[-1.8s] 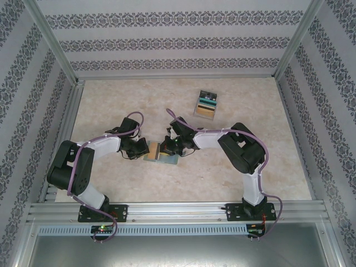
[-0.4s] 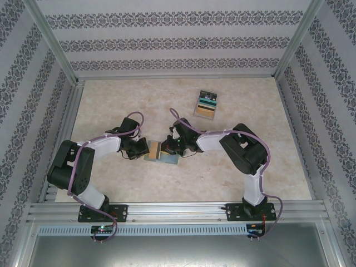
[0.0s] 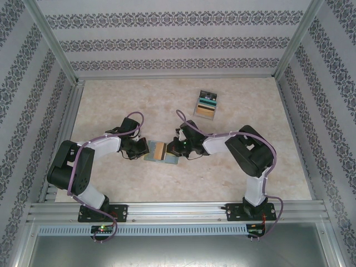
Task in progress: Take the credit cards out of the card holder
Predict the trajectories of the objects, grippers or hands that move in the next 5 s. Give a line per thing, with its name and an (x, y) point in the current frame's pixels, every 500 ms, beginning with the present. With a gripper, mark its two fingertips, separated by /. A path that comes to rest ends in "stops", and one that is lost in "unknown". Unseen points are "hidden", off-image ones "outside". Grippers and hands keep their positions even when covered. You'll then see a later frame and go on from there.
orange credit card: (160, 151) (174, 143) (189, 129) (201, 115) (204, 113) (205, 112) stops
robot's left gripper: (147, 153)/(148, 153) (146, 154)/(146, 154) (136, 143)/(152, 136) (132, 140)/(148, 132) (130, 141)/(147, 134) stops
robot's right gripper: (167, 152)/(167, 152) (178, 147)/(178, 147) (192, 126)/(193, 126) (204, 110)/(204, 110) (202, 106)/(202, 106) (206, 105)/(207, 105) (206, 107)/(206, 107) (206, 108)/(206, 108) (208, 106)/(209, 103) (208, 104)/(209, 101) (206, 102)/(211, 97)

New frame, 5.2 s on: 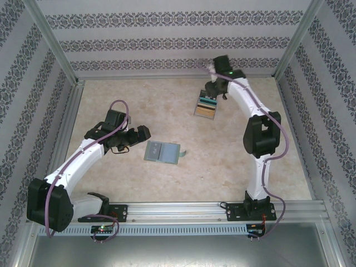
orange credit card: (206, 110) (206, 110) (206, 110) (204, 111) (198, 115) (190, 119) (181, 123) (181, 123) (181, 123) (183, 125) (186, 129)
clear tiered card stand: (206, 105) (206, 105) (206, 105) (204, 106) (199, 109) (192, 115) (185, 120) (185, 120) (185, 120) (186, 121) (188, 124)
robot's left gripper: (131, 143)/(148, 136) (131, 141)/(147, 134) (129, 142)/(146, 134) (129, 142)/(146, 134) (128, 141)/(145, 134) (127, 143)/(144, 135) (126, 146)/(142, 138) (134, 143)/(150, 135) (156, 120)/(168, 113) (173, 117)/(183, 110) (176, 129)/(187, 122)
robot's right gripper: (210, 91)/(220, 89) (208, 79)/(220, 84) (207, 82)/(218, 90) (203, 84)/(212, 92) (193, 92)/(202, 99) (182, 110)/(192, 117) (182, 110)/(194, 116) (204, 102)/(220, 106) (216, 104)/(234, 110) (212, 112)/(229, 118) (211, 115)/(228, 121)

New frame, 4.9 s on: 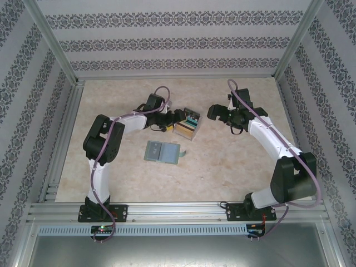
robot's left gripper: (175, 126)/(186, 120) (179, 134)/(190, 128) (153, 132)/(164, 126) (144, 150)/(152, 145) (147, 152)/(154, 147) (150, 153)/(157, 148) (154, 153)/(161, 147) (155, 150)/(162, 144) (148, 150)/(157, 145) (150, 152)/(158, 147) (152, 150)/(162, 144)
robot's right gripper: (211, 114)/(229, 121) (208, 117)/(225, 123) (187, 133)/(196, 133) (173, 153)/(175, 153) (173, 155)/(175, 155) (172, 154)/(173, 154) (171, 154)/(173, 154) (172, 154)/(174, 154) stops

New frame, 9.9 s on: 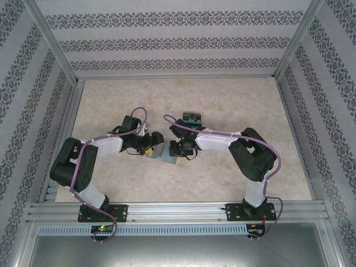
robot's left gripper: (154, 149)/(165, 143) (156, 149)/(166, 142) (155, 149)/(165, 142) (149, 147)/(161, 141) (148, 149)/(161, 143) (148, 149)/(160, 144) (151, 149)/(163, 143) (154, 149)/(165, 142) (155, 149)/(166, 143) (160, 145)/(166, 141) (161, 145)/(166, 142)

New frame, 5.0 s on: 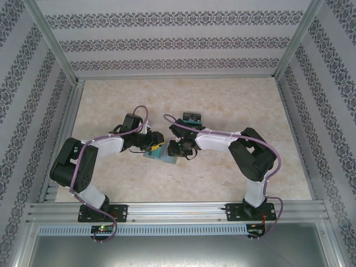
green card holder wallet: (161, 151) (161, 151) (158, 150) (156, 150) (156, 150) (156, 150) (155, 150) (155, 150) (155, 150) (150, 149) (149, 149)
robot's left gripper: (161, 145)/(166, 142) (158, 145)/(164, 141) (153, 147)/(159, 143) (148, 146)/(154, 143) (147, 148)/(153, 144) (147, 148)/(152, 145) (147, 148)/(152, 145) (147, 148)/(152, 145) (147, 148)/(152, 145) (139, 146)/(145, 142) (136, 145)/(142, 140)
robot's right gripper: (171, 154)/(176, 154) (170, 154)/(175, 154) (163, 149)/(168, 149) (158, 148)/(164, 148) (157, 147)/(164, 147) (153, 146)/(163, 145) (154, 141)/(162, 140) (153, 146)/(159, 145) (155, 149)/(161, 148) (155, 151)/(162, 150) (152, 151)/(161, 150)

